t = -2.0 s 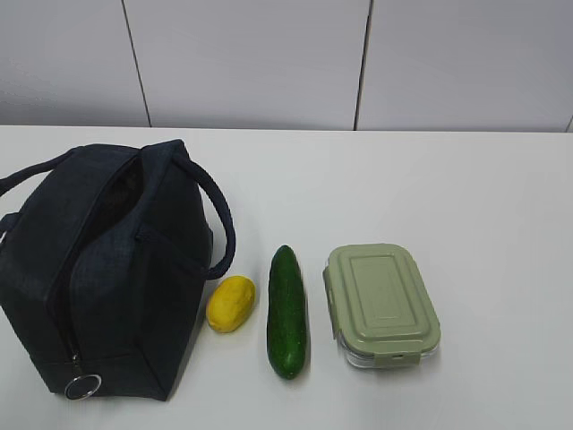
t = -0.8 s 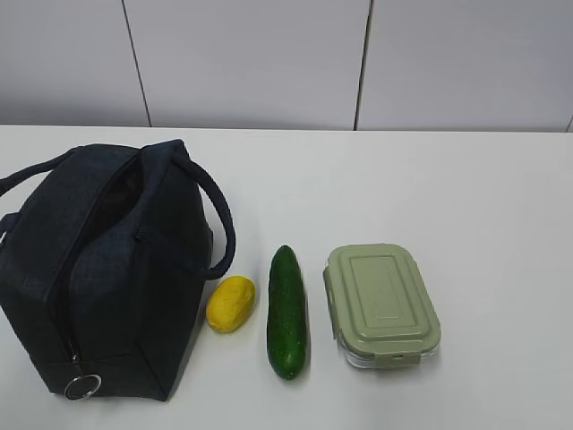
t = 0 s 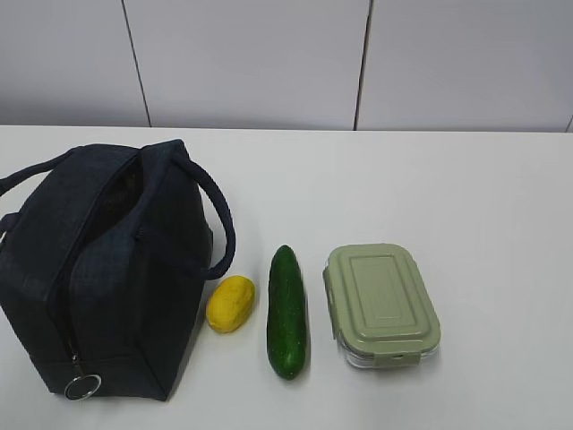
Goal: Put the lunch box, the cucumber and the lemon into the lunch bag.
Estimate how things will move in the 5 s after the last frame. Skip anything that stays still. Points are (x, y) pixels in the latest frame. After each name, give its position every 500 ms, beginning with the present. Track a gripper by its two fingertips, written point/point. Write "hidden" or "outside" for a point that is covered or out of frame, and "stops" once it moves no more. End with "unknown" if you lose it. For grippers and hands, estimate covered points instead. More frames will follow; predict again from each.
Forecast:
robot's right gripper: outside outside outside (452, 273)/(466, 276) (465, 206)/(479, 219) (461, 225)/(483, 243) (438, 254)/(457, 274) (422, 268)/(439, 287) (412, 279)/(429, 297) (397, 297)/(412, 314) (391, 298)/(403, 313)

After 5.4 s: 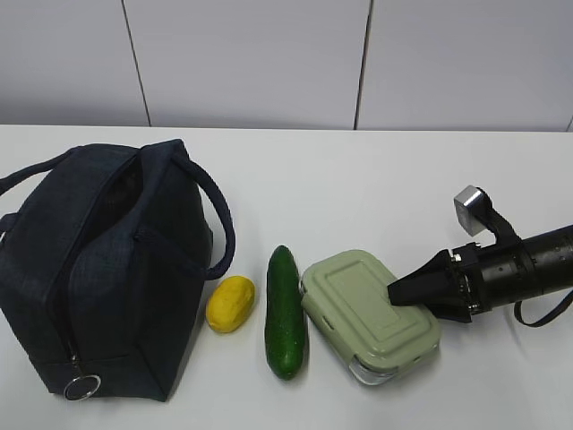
dark blue lunch bag: (107, 269) (107, 269) (107, 269) (106, 269) (100, 256) (95, 245) (93, 242) (94, 243) (101, 247) (109, 236) (116, 228)
green-lidded lunch box: (370, 315) (370, 315) (370, 315) (370, 315) (373, 305) (373, 268) (353, 218) (249, 172) (209, 162) (215, 194) (218, 219)
robot's left gripper: outside outside outside (14, 255)/(48, 249) (45, 244)/(46, 244) (37, 207)/(38, 207) (33, 212)/(33, 212) (34, 213)/(34, 213) (71, 217)/(71, 217) (91, 200)/(91, 200) (114, 175)/(115, 175)
robot's right gripper: (392, 299)/(400, 310) (392, 299)/(400, 310) (392, 298)/(400, 310) (392, 298)/(400, 310) (392, 295)/(400, 307) (397, 253)/(408, 265) (379, 203)/(390, 215) (274, 148)/(287, 162) (242, 137)/(255, 153) (244, 174)/(258, 188) (247, 197)/(261, 209)

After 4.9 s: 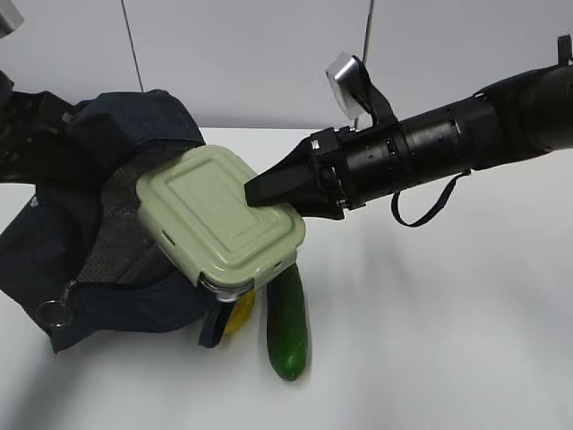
dark blue lunch bag: (115, 226) (126, 238) (123, 251) (110, 261) (101, 268) (100, 272) (100, 275) stops
green-lidded lunch box: (220, 220) (199, 211) (168, 222) (131, 250) (110, 266) (106, 274) (104, 285) (104, 287) (102, 289) (99, 291) (97, 292)
yellow lemon: (230, 305) (232, 305) (230, 305) (225, 310) (211, 317) (205, 319) stops
robot's left gripper: (112, 177)/(112, 177) (116, 184)/(116, 184) (116, 193)/(116, 193) (122, 210)/(123, 210) (125, 208)/(125, 208) (134, 220)/(134, 219) (134, 224)/(134, 224) (132, 225)/(133, 225) (125, 231)/(125, 231) (120, 236)/(120, 236) (119, 238)/(119, 238)
robot's right gripper: (247, 194)/(261, 206) (227, 180)/(241, 193) (185, 183)/(203, 194) (135, 217)/(157, 225) (116, 236)/(140, 244) (119, 249)/(143, 255) (119, 256)/(149, 261) (203, 197)/(229, 205) (273, 249)/(305, 242) (268, 278)/(302, 271) (261, 302)/(294, 298)

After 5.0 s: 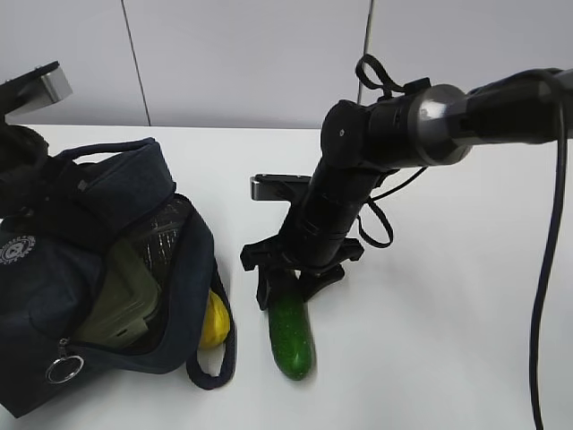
dark blue lunch bag: (97, 277) (95, 277) (95, 277) (95, 277) (96, 276) (96, 277) (95, 279) (89, 275) (86, 272) stops
green-lidded lunch box: (97, 292) (95, 293) (94, 294) (94, 294) (94, 295) (94, 295) (92, 297) (85, 296) (80, 294) (80, 291) (79, 289)
green cucumber: (288, 314) (270, 278) (219, 264) (173, 265) (134, 269) (132, 291) (130, 292) (116, 297) (108, 295) (106, 289) (105, 284)
robot's left gripper: (119, 237)/(119, 237) (115, 241)/(115, 241) (115, 243)/(115, 243) (117, 244)/(117, 244) (117, 243)/(117, 243) (116, 247)/(116, 247) (112, 253)/(112, 253) (90, 246)/(90, 246) stops
robot's right gripper: (261, 303)/(295, 298) (252, 262)/(274, 260) (183, 232)/(205, 239) (125, 257)/(147, 266) (108, 225)/(131, 237) (102, 221)/(131, 238) (186, 228)/(212, 236) (211, 277)/(238, 268) (191, 308)/(222, 291) (185, 307)/(217, 291) (189, 328)/(220, 312)

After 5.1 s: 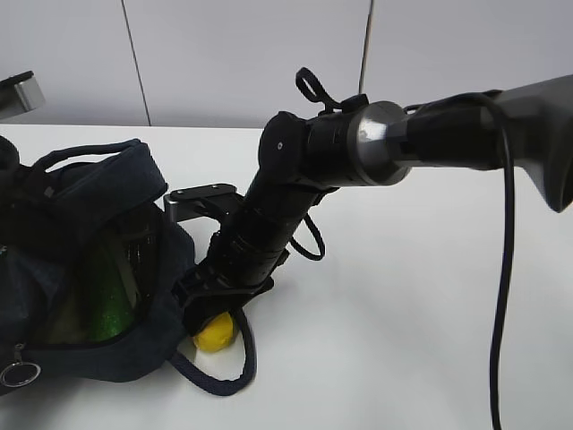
yellow lemon: (212, 326) (216, 328) (225, 333) (233, 338) (227, 293) (174, 250) (148, 243) (151, 259) (167, 292) (226, 332) (229, 335)
robot's right gripper: (191, 327)/(220, 313) (203, 329)/(229, 314) (213, 334)/(239, 317) (226, 351)/(253, 330) (232, 322)/(255, 306) (151, 251)/(178, 247) (124, 247)/(155, 246) (121, 249)/(155, 247) (139, 251)/(171, 250) (212, 284)/(240, 280) (241, 302)/(271, 296)

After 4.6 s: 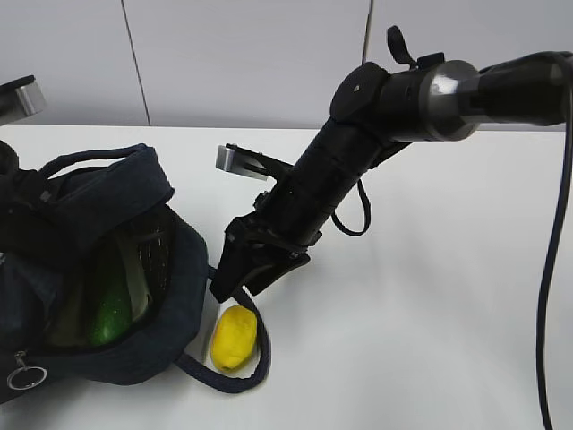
yellow lemon: (234, 337) (228, 335) (225, 336) (225, 321) (227, 283) (183, 255) (157, 253) (151, 256) (160, 259) stops
robot's right gripper: (217, 290)/(245, 286) (242, 303)/(271, 297) (215, 325)/(247, 314) (212, 343)/(244, 330) (224, 310)/(245, 302) (165, 270)/(187, 268) (130, 251)/(158, 250) (123, 253)/(158, 252) (179, 234)/(210, 235) (202, 268)/(229, 267) (189, 287)/(202, 288)

